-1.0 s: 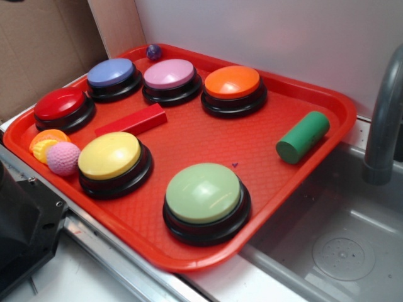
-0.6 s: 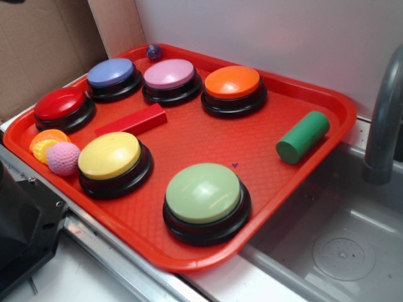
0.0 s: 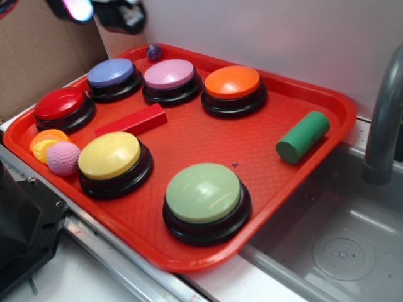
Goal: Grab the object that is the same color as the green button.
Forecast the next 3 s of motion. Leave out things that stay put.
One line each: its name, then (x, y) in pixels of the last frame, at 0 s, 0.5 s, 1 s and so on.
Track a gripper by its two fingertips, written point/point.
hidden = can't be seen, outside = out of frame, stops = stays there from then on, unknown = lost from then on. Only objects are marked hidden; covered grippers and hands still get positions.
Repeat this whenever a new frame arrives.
green cylinder block: (303, 137) (303, 137) (303, 137) (293, 135) (264, 125) (260, 124) (253, 121)
robot's right gripper: (92, 27)/(132, 33) (228, 93)/(274, 101) (285, 128)/(335, 138) (284, 133)/(332, 143) (251, 133)/(295, 141) (251, 134)/(287, 141) (226, 107)/(259, 114)

